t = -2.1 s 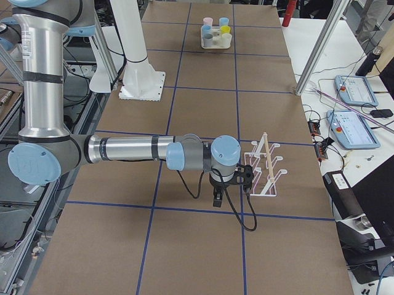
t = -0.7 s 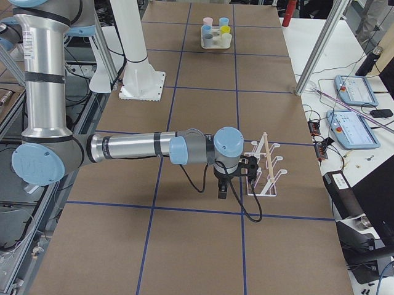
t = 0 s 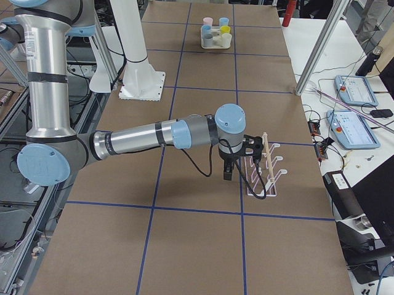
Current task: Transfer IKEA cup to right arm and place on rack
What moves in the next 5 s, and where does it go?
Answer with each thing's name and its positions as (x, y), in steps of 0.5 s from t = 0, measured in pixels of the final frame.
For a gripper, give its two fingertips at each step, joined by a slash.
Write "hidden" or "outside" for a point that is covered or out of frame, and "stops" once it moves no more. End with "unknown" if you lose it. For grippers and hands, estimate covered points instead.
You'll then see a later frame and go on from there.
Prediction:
light blue cup: (224, 23) (224, 23) (224, 23) (224, 23) (224, 23) (224, 22) (225, 20) hidden hidden (265, 4) (263, 11)
robot's left gripper: outside/(230, 3) (231, 8)/(229, 12) (228, 13)/(227, 18) (227, 16)/(226, 20) (226, 18)/(225, 21) (225, 21)/(224, 22) (225, 19)/(225, 19) outside outside outside (262, 14)/(262, 14)
robot's right gripper: (231, 156)/(229, 176) (231, 154)/(229, 174) (232, 152)/(230, 173) (233, 152)/(231, 172) (233, 151)/(231, 172) (233, 150)/(231, 171) (233, 143)/(232, 164) (242, 129)/(242, 149) (263, 102)/(263, 120) (271, 76)/(269, 94) (270, 53)/(264, 72)

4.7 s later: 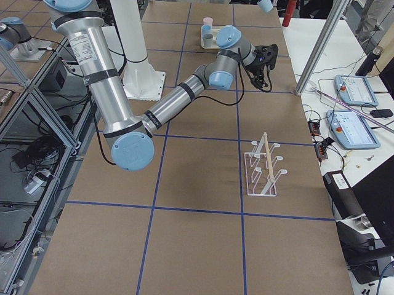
light blue cup: (265, 4) (261, 17) (260, 24) (260, 25) (256, 24) (252, 28) (250, 30) (249, 31) (250, 31) (252, 31) (257, 50)
robot's left gripper: (263, 3)/(263, 3) (259, 23)/(259, 23) (257, 28)/(257, 28) (256, 30)/(256, 30) (252, 29)/(252, 29) (246, 33)/(247, 33) (243, 35)/(243, 35) (242, 36)/(242, 35) (242, 36)/(242, 35) (239, 42)/(244, 27) (238, 42)/(245, 24)
robot's right gripper: (271, 66)/(267, 85) (268, 42)/(262, 62) (261, 31)/(256, 50) (257, 23)/(251, 42) (255, 19)/(250, 39) (255, 20)/(250, 39) (256, 22)/(251, 41) (256, 22)/(251, 41) (257, 23)/(252, 39) (258, 24)/(254, 37) (270, 25)/(266, 40)

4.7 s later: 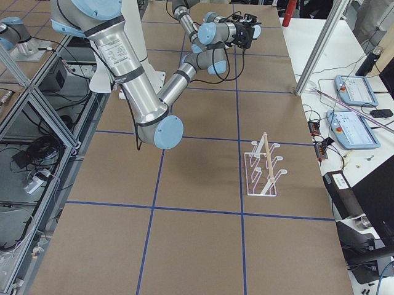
light blue cup: (253, 31) (261, 67) (268, 103) (270, 132) (262, 149) (255, 162) (255, 165) (256, 166) (258, 168) (259, 170) (256, 174)
robot's left gripper: (238, 43)/(245, 25) (239, 42)/(246, 24) (249, 39)/(254, 22) (257, 23)/(260, 11) (255, 10)/outside (253, 10)/(255, 0) stops
robot's right gripper: (261, 24)/(257, 38) (278, 33)/(273, 48) (283, 83)/(281, 98) (280, 137)/(280, 151) (270, 155)/(270, 169) (264, 155)/(263, 168) (264, 159)/(263, 172) (266, 159)/(265, 171) (269, 161)/(267, 173) (268, 163)/(267, 175) (266, 157)/(265, 174)

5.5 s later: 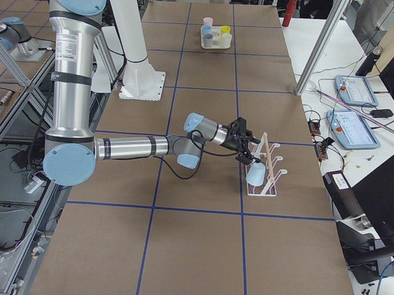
yellow cup: (225, 31) (225, 31) (225, 31) (225, 31) (225, 31) (225, 31) (225, 31) (228, 26) (235, 18) (243, 9) (253, 11)
robot's left gripper: (256, 3)/outside outside outside (244, 4)/(240, 11) (233, 18)/(229, 24) (229, 24)/(225, 29) (227, 27)/(225, 29) (226, 28)/(226, 28) (227, 22)/(227, 22) (242, 5)/(242, 5) (256, 0)/(256, 0)
robot's right gripper: (260, 144)/(260, 161) (251, 124)/(251, 144) (249, 106)/(247, 127) (250, 97)/(247, 118) (251, 95)/(247, 116) (250, 95)/(247, 115) (250, 94)/(247, 115) (250, 94)/(247, 115) (250, 93)/(247, 113) (251, 90)/(248, 111) (253, 87)/(249, 107)

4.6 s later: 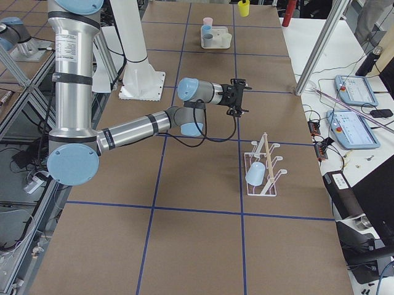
yellow cup: (244, 8) (255, 12) (263, 16) (258, 21) (254, 25) (255, 25) (253, 28) (249, 34) (247, 38) (244, 42) (243, 43)
robot's left gripper: (244, 3)/(244, 3) (257, 2)/(257, 2) (262, 16)/(262, 16) (255, 23)/(255, 23) (251, 31)/(251, 30) (251, 30)/(251, 30) (247, 35)/(247, 35) (245, 39)/(245, 39) (240, 43)/(241, 43) (238, 45)/(238, 44) (236, 46)/(237, 46)
robot's right gripper: (251, 90)/(248, 110) (253, 86)/(250, 107) (255, 76)/(251, 97) (256, 59)/(251, 78) (252, 40)/(247, 58) (246, 31)/(242, 49) (247, 31)/(243, 48) stops

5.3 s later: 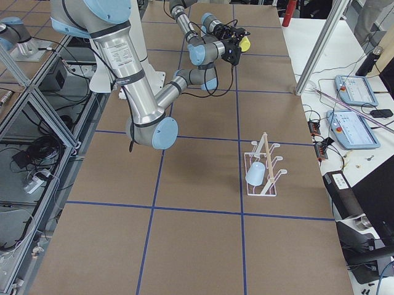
yellow cup: (243, 43) (245, 43) (249, 43) (264, 51) (277, 88) (290, 124) (296, 150) (292, 159) (289, 165) (286, 170) (283, 174)
robot's left gripper: (236, 46)/(237, 46) (236, 45)/(237, 44) (233, 50)/(240, 36) (238, 48)/(244, 31) (246, 47)/(250, 33) (245, 43)/(248, 31) stops
robot's right gripper: (250, 34)/(245, 50) (251, 36)/(248, 48) (256, 35)/(253, 48) (272, 42)/(269, 55) (292, 80)/(288, 94) (302, 123)/(300, 137) (306, 150)/(305, 162) (301, 156)/(300, 168) (299, 161)/(298, 172) (298, 164)/(297, 175) (298, 160)/(296, 175)

